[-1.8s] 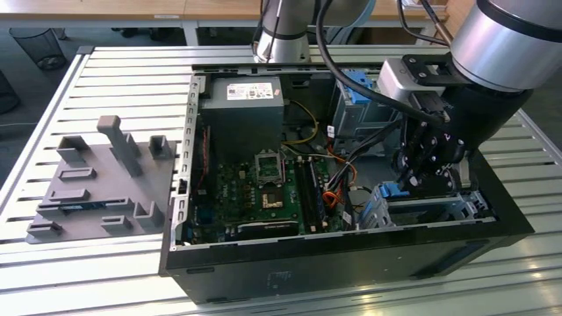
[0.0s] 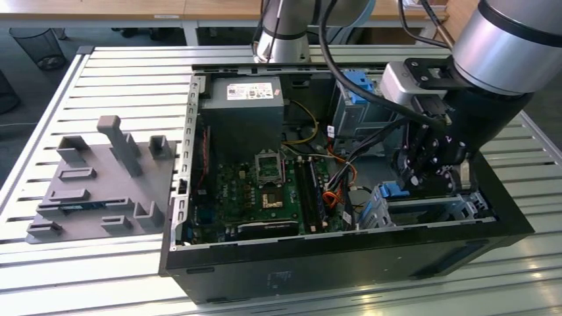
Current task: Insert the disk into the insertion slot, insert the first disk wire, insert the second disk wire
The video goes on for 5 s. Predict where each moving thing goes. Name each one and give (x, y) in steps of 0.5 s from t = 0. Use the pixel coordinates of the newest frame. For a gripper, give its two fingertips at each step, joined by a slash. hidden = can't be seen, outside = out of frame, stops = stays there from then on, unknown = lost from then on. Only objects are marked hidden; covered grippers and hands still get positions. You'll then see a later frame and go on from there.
gripper: (407, 186)/(408, 187) (411, 186)/(411, 186) (414, 186)/(414, 186) (415, 185)/(415, 186) (416, 184)/(416, 184) (418, 181)/(418, 181) (421, 177)/(421, 177) (424, 175)/(424, 175) (432, 172)/(432, 172) (436, 168)/(436, 169) (437, 166)/(437, 167)

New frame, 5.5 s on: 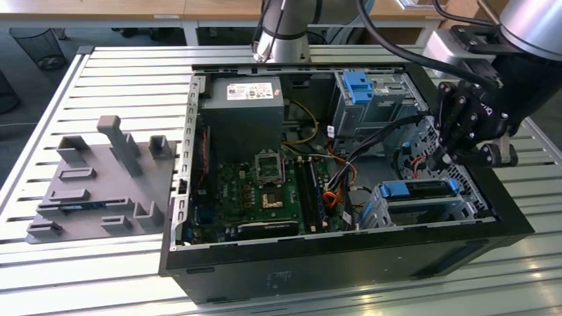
gripper: (436, 165)/(436, 166) (435, 161)/(435, 162) (436, 159)/(436, 160) (433, 155)/(435, 159) (432, 152)/(435, 160) (432, 151)/(435, 160) (431, 152)/(434, 160) (432, 154)/(435, 163) stops

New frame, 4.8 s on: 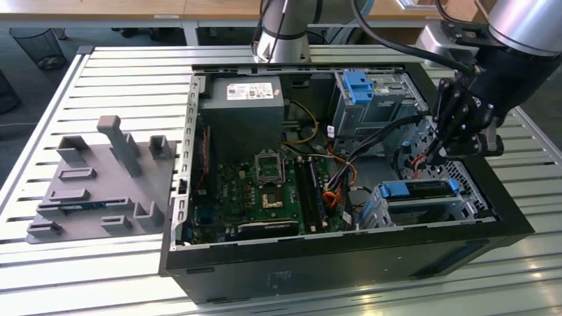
gripper: (434, 157)/(435, 161) (434, 158)/(435, 161) (434, 158)/(436, 162) (435, 162)/(437, 166) (435, 165)/(437, 168) (436, 168)/(438, 171) (435, 168)/(438, 172) (435, 170)/(437, 174) (436, 172)/(438, 176) stops

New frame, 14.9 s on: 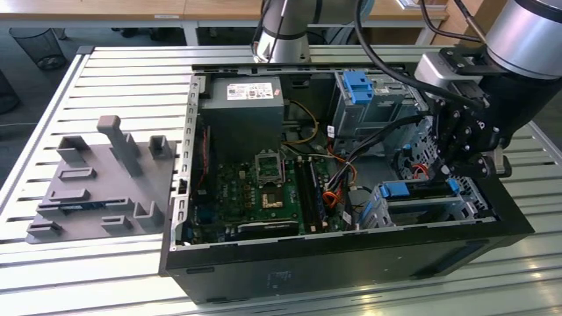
gripper: (435, 176)/(436, 177) (431, 177)/(431, 177) (425, 177)/(426, 177) (426, 172)/(426, 173) (423, 168)/(423, 168) (417, 164)/(417, 165) (411, 158)/(411, 158) (407, 152)/(408, 152) (404, 148)/(404, 148) stops

